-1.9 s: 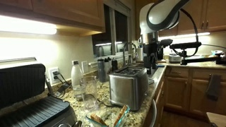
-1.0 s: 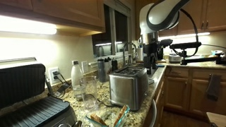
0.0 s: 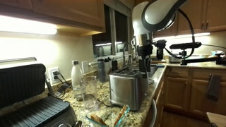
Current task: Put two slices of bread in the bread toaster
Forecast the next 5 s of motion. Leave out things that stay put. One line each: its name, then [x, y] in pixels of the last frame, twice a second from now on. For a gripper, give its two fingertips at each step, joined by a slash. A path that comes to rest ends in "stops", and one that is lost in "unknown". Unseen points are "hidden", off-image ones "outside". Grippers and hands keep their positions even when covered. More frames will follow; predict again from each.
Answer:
gripper: [149, 72]/[145, 78] [146, 71]/[142, 77] [144, 68]/[141, 75] [140, 69]/[137, 75] [133, 73]/[129, 81] [126, 78]/[119, 86] [117, 82]/[110, 92] [116, 88]/[107, 98] [115, 94]/[105, 104] [112, 97]/[102, 108] [110, 101]/[100, 112]

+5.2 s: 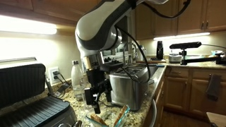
slice of brown bread: [99, 121] [99, 121] [99, 121] [99, 121] [99, 121] [99, 121] [101, 120] [103, 118] [103, 115] [104, 104] [106, 93]
gripper: [109, 103]/[99, 113] [106, 105]/[95, 115] [106, 108]/[94, 119] [105, 110]/[93, 121] [104, 112]/[94, 121] [103, 112]/[93, 121] [101, 113]/[94, 119] [100, 115]/[98, 116] [100, 110]/[98, 111] [102, 98]/[100, 100] [105, 87]/[103, 88]

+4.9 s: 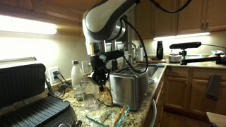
slice of brown bread: [106, 96] [108, 85] [110, 76] [113, 68] [117, 66] [120, 65] [123, 64] [122, 64] [121, 64] [121, 65] [124, 67]
gripper: [104, 90]/[102, 91] [107, 80]/[105, 81] [109, 70]/[107, 71] [112, 62]/[110, 63] [116, 60]/[114, 60] [120, 60]/[118, 60] [125, 59]/[123, 59] [121, 60]/[119, 60] [121, 61]/[119, 60] [124, 61]/[122, 60] [125, 61]/[124, 61]

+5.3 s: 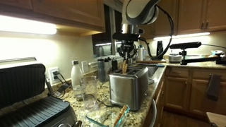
slice of brown bread: [125, 67] [126, 72] hidden hidden hidden hidden hidden hidden hidden hidden hidden
gripper: [127, 63]/[125, 63] [129, 66]/[125, 65] [132, 65]/[122, 63] [134, 64]/[121, 62] [134, 64]/[121, 62] [134, 65]/[121, 63] [133, 64]/[120, 62] [131, 62]/[118, 61] [130, 63]/[116, 63] [130, 64]/[116, 65] [130, 64]/[116, 67]

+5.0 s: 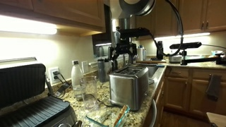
gripper: [130, 64]/[116, 67] [133, 65]/[118, 69] [134, 68]/[120, 74] [134, 76]/[119, 83] [137, 83]/[120, 90] [139, 90]/[120, 98] [137, 99]/[117, 105] [136, 104]/[117, 108] [133, 104]/[115, 107] [132, 106]/[114, 109] [129, 109]/[116, 112]

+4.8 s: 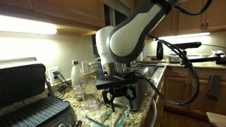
slice of brown bread: [120, 116] [119, 116] [115, 114] [113, 112] [112, 108] [113, 99] [116, 88] [119, 81] [126, 75] [130, 68] [132, 66]
gripper: [131, 108]/[114, 111] [126, 111]/[119, 112] [118, 107]/[116, 108] [116, 106]/[113, 106] [115, 101]/[113, 101] [115, 92]/[113, 93] [119, 82]/[116, 82] [122, 74]/[119, 74] [129, 69]/[126, 69] [133, 62]/[131, 62] [135, 60]/[133, 60]

